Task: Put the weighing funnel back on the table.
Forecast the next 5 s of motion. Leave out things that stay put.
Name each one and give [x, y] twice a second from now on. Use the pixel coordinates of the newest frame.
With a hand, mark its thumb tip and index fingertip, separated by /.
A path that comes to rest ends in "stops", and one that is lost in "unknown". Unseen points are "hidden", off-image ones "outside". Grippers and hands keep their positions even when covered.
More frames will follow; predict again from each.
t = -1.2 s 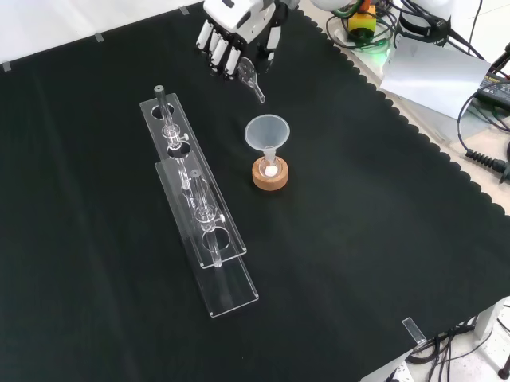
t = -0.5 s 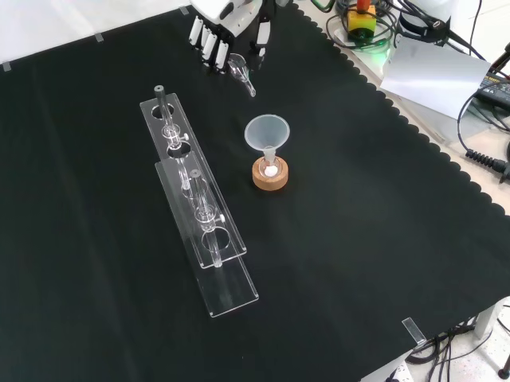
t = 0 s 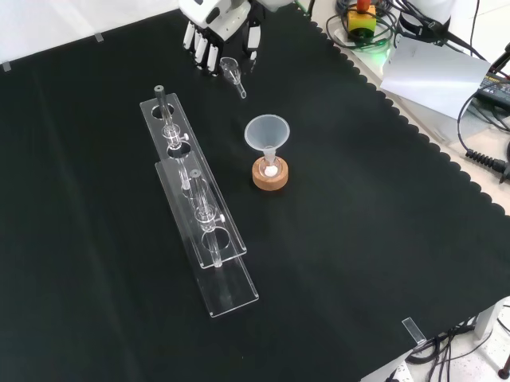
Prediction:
glass weighing funnel: [233, 76] [224, 84] [221, 106] [220, 113] [219, 119] [216, 118] [215, 117] [214, 117] [215, 121] [215, 124] [214, 125]
white robot hand: [247, 71]/[216, 75] [238, 80]/[208, 84] [235, 102]/[205, 107] [234, 109]/[204, 114] [233, 115]/[202, 121] [230, 114]/[200, 119] [228, 113]/[199, 118] [228, 113]/[199, 118] [229, 117]/[200, 121] [229, 121]/[200, 125] [228, 122]/[198, 126]

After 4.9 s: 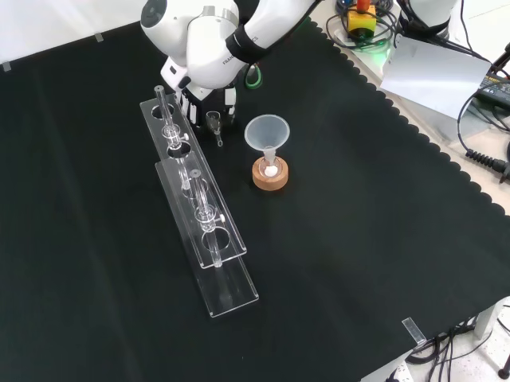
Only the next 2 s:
white robot hand: [228, 123]/[199, 127] [226, 121]/[194, 122] [225, 122]/[186, 118] [223, 108]/[182, 105] [224, 89]/[180, 85]

